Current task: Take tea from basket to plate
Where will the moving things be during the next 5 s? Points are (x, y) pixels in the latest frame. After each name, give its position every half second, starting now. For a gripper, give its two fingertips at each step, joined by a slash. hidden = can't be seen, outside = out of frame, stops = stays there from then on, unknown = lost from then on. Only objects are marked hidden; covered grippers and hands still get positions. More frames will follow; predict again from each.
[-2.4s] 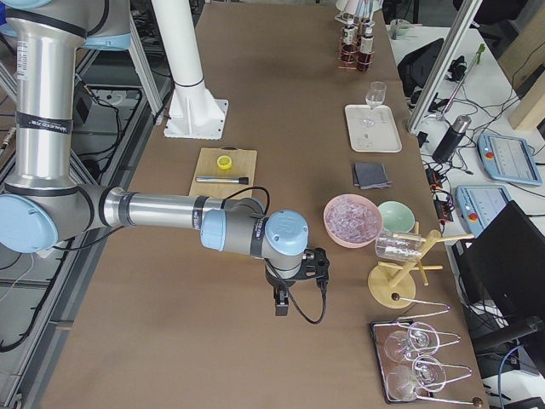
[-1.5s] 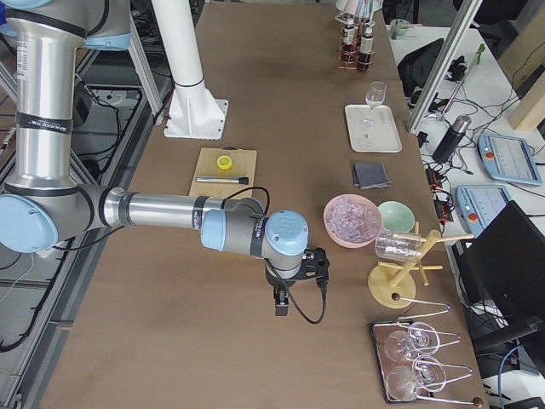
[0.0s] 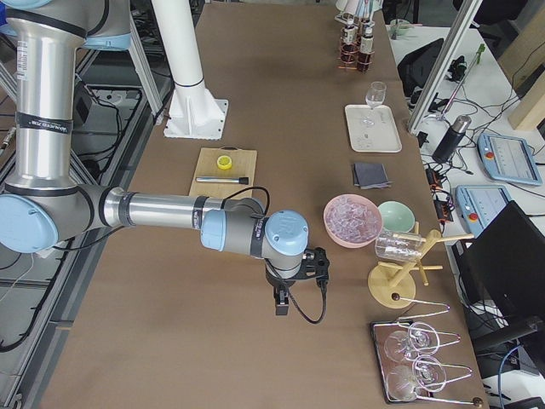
robot's left gripper: outside/(317, 6) outside/(317, 6) outside/(317, 6) (317, 0)/(317, 7) outside/(321, 5) outside outside outside outside/(361, 2) (376, 5)/(359, 8) (371, 5)/(361, 7)

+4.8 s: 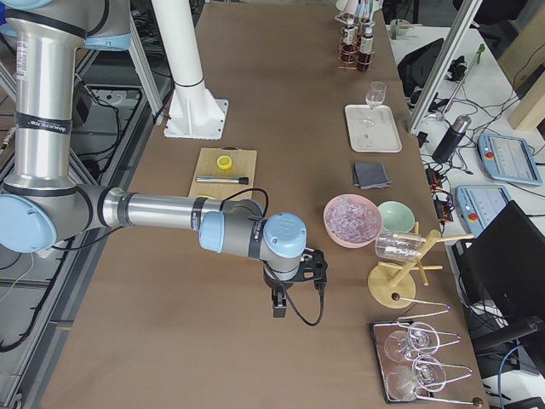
tea bottle with white cap: (365, 49) (365, 46) (361, 41) (352, 38) (348, 42) (339, 54) (328, 69) (315, 87) (307, 97) (300, 106) (295, 113)
copper wire basket: (355, 48) (353, 43) (347, 38) (339, 34) (335, 38) (324, 49) (313, 62) (300, 79) (292, 89) (285, 96) (283, 105)
tea bottle with white cap: (348, 42) (347, 37) (341, 31) (333, 27) (328, 32) (317, 43) (306, 56) (294, 73) (286, 83) (278, 90) (275, 99)
tea bottle with white cap: (363, 38) (361, 33) (356, 28) (348, 23) (344, 26) (334, 37) (323, 50) (313, 67) (306, 76) (299, 84) (295, 92)
robot's left gripper: (374, 4)/(359, 7) (367, 5)/(363, 6) outside outside outside (339, 0)/(334, 2) (324, 23)/(319, 24) (315, 38)/(310, 39) (302, 49)/(297, 49) (299, 56)/(293, 56) (295, 61)/(290, 61)
robot's right gripper: (277, 277)/(278, 309) (276, 277)/(277, 309) (277, 277)/(278, 309) (276, 278)/(277, 310) (280, 280)/(280, 312) (288, 271)/(290, 303) (296, 247)/(298, 277) (307, 217)/(307, 244) (323, 182)/(322, 205) (319, 160)/(319, 181) (325, 127)/(324, 144)

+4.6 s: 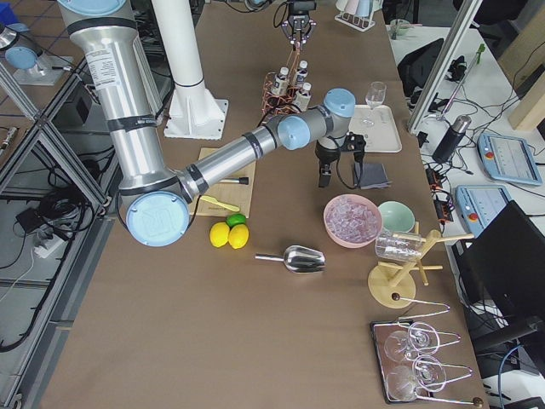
tea bottle with white cap: (299, 107) (295, 114) (295, 117) (296, 118) (296, 118) (296, 118) (296, 117) (296, 115) (296, 114) (302, 106) (309, 96)
copper wire basket: (284, 97) (283, 106) stops
tea bottle with white cap: (278, 91) (275, 100) stops
tea bottle with white cap: (298, 84) (294, 93) stops
robot's right gripper: (319, 157)/(320, 177) (325, 124)/(323, 141) (321, 106)/(314, 122) (314, 96)/(305, 111) (304, 92)/(296, 105) (305, 93)/(298, 104) (309, 91)/(302, 102) (305, 93)/(300, 102) (302, 93)/(299, 99) (304, 88)/(300, 93) (316, 75)/(311, 80)

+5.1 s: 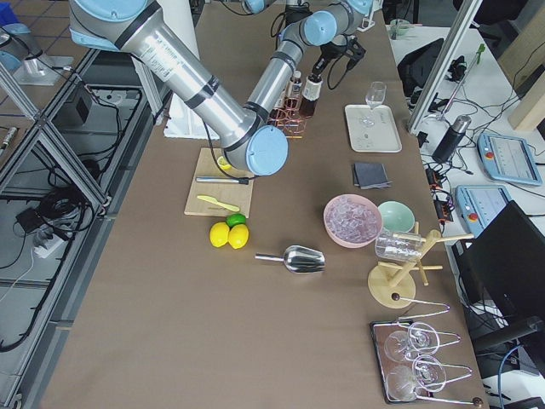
tea bottle with white cap: (311, 95) (344, 96) (356, 105) (366, 115) (373, 123) stops
copper wire basket: (284, 109) (285, 107) (293, 99) (302, 91) (310, 81) (315, 68) (330, 54) (344, 41) (353, 33) (356, 34) (360, 36)
tea bottle with white cap: (276, 104) (277, 102) (284, 93) (293, 84) (301, 74) (309, 61) (322, 46) (335, 32) (344, 28) (348, 30) (352, 31)
tea bottle with white cap: (294, 95) (295, 94) (302, 86) (310, 77) (317, 68) (323, 56) (334, 42) (346, 29) (358, 22) (363, 24) (368, 25)
robot's left gripper: (296, 64)/(291, 64) (297, 64)/(292, 64) (300, 58)/(295, 58) (305, 49)/(300, 50) (317, 33)/(312, 33) (327, 23)/(322, 23) (338, 2)/(333, 4) outside outside outside outside
robot's right gripper: (318, 73)/(314, 78) (347, 68)/(343, 73) (372, 93)/(369, 99) (379, 102)/(376, 108) (378, 102)/(377, 108) (378, 105)/(377, 111) (378, 92)/(376, 106) (361, 90)/(359, 106) (328, 132)/(327, 150) (301, 191)/(300, 213) (285, 242)/(281, 269)

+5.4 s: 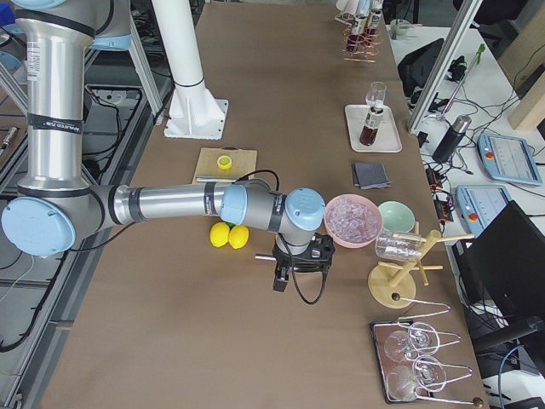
copper wire basket: (362, 38) (365, 39) (368, 40) (371, 42) (368, 42) (365, 43) (363, 44) (363, 46) stops
tea bottle with white cap: (355, 32) (358, 34) (361, 35) (364, 37) (361, 37) (359, 38) (357, 39) stops
robot's left gripper: outside outside outside outside outside/(378, 1) outside/(375, 1) (377, 1)/(372, 3) (375, 1)/(367, 5) outside/(361, 4) outside outside
robot's right gripper: (282, 255)/(277, 284) (278, 272)/(275, 302) (279, 277)/(279, 308) (283, 275)/(282, 306) (285, 273)/(282, 303) (284, 270)/(279, 301) (281, 273)/(276, 304) (281, 272)/(274, 304) (276, 276)/(268, 307) stops

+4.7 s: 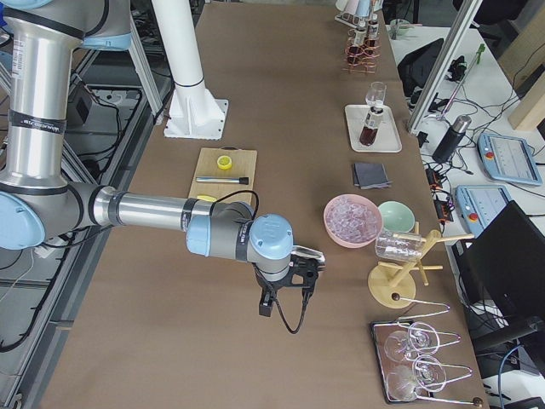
robot's left gripper: outside outside outside outside/(329, 5) outside/(325, 1) outside stops

